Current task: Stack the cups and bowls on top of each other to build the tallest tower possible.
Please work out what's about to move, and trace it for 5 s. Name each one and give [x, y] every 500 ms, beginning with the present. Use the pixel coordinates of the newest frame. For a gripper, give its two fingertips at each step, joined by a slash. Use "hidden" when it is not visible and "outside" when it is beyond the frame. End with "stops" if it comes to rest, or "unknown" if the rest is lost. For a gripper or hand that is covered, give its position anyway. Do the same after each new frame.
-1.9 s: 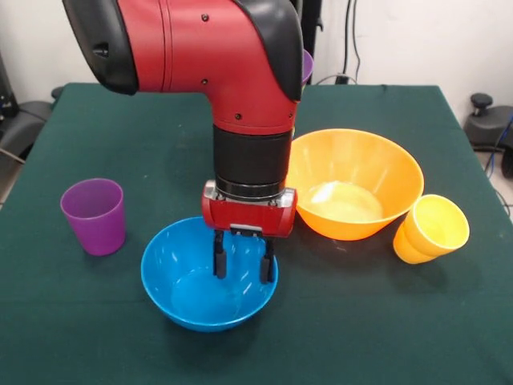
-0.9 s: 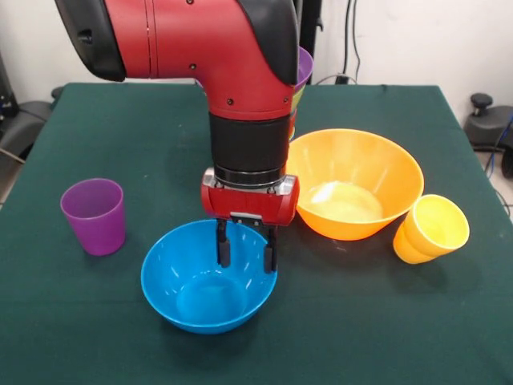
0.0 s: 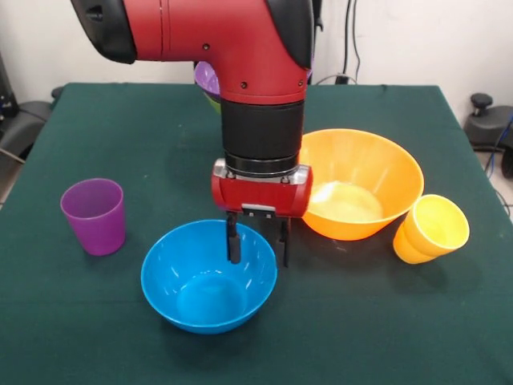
light blue bowl: [209, 277] [209, 277] [209, 277] [206, 265] [192, 263] [174, 254] [148, 201] [138, 150] [148, 96] [164, 47] [202, 32]
gripper: [279, 268]/[244, 264] [292, 271]/[257, 268] [290, 269]/[257, 265] [272, 263]/[248, 259] [248, 261]/[244, 260] [240, 254]/[239, 254] [209, 210]/[209, 210] [197, 163]/[197, 163] [206, 107]/[206, 107] [223, 51]/[223, 51] [270, 29]/[270, 29]

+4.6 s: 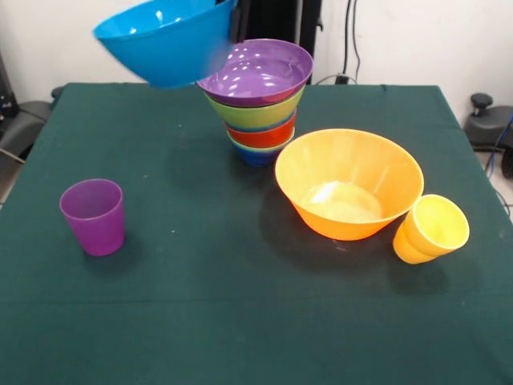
light blue bowl: [168, 38] [210, 30] [244, 22] [240, 20] [237, 19] [233, 34] [229, 44] [226, 42] [233, 40] [240, 46] [241, 57]
gripper: [232, 42]/[232, 42] [278, 28]/[278, 28] [305, 28]/[305, 28] [301, 26]/[301, 26] [290, 37]/[290, 37] [282, 57]/[282, 57] [274, 69]/[274, 69] [268, 66]/[268, 66] [275, 63]/[275, 63] [282, 67]/[282, 67] [283, 83]/[283, 83]

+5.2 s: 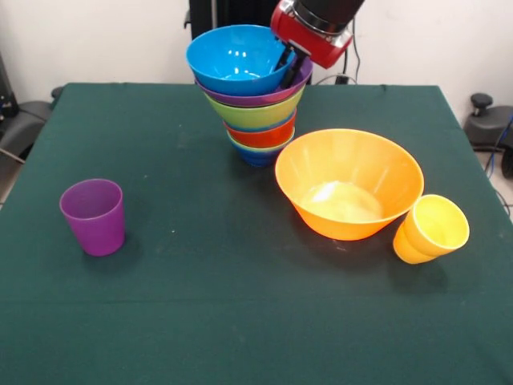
gripper: [281, 87]/[281, 87] [278, 87]/[278, 87] [283, 86]/[283, 86] [288, 88]/[288, 88] [287, 85]/[287, 85] [290, 90]/[269, 73] [286, 87]/[264, 70] [290, 87]/[268, 70] [293, 84]/[271, 67] [299, 79]/[275, 62] [304, 66]/[279, 48]

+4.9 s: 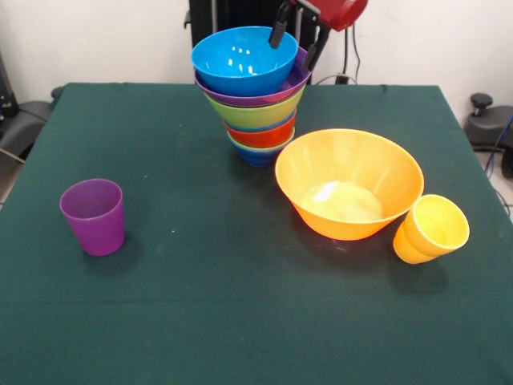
gripper: [303, 69]/[278, 52] [314, 56]/[287, 38] [334, 54]/[305, 37] [351, 60]/[320, 44] [385, 82]/[350, 70] [397, 111]/[362, 99] [396, 138]/[362, 125] [405, 148]/[373, 135] [422, 147]/[390, 135] [424, 147]/[392, 136] [420, 154]/[391, 142]

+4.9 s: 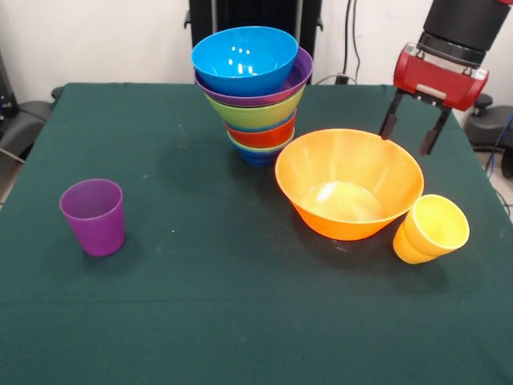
gripper: [421, 154]/[391, 142] [419, 162]/[390, 150] [427, 162]/[398, 150] [416, 166]/[388, 154] [402, 180]/[375, 168] [394, 189]/[368, 178] [407, 183]/[379, 171] [424, 176]/[395, 164] [450, 182]/[421, 170] [449, 189]/[422, 177] [440, 191]/[413, 180]

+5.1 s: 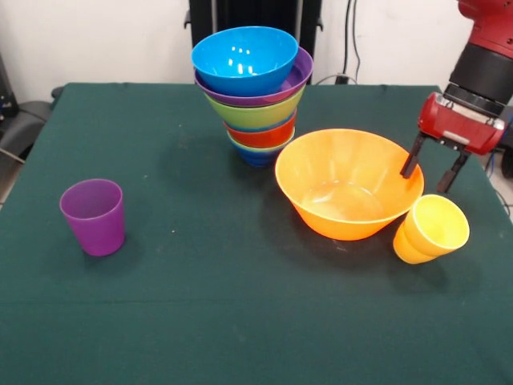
large orange bowl: [350, 184] [350, 184] [345, 183] [340, 182] [335, 181] [341, 181] [344, 173] [342, 155] [322, 118] [305, 75] [290, 30]
yellow cup: [430, 229] [430, 229] [428, 228] [425, 228] [419, 228] [418, 229] stops
gripper: [440, 191]/[413, 180] [436, 192]/[409, 180] [431, 192]/[404, 180] [409, 186]/[409, 186] [405, 184]/[405, 184] [406, 174]/[406, 174] [417, 157]/[417, 157] [416, 137]/[416, 137] [400, 92]/[400, 92] [368, 41]/[368, 41] outside

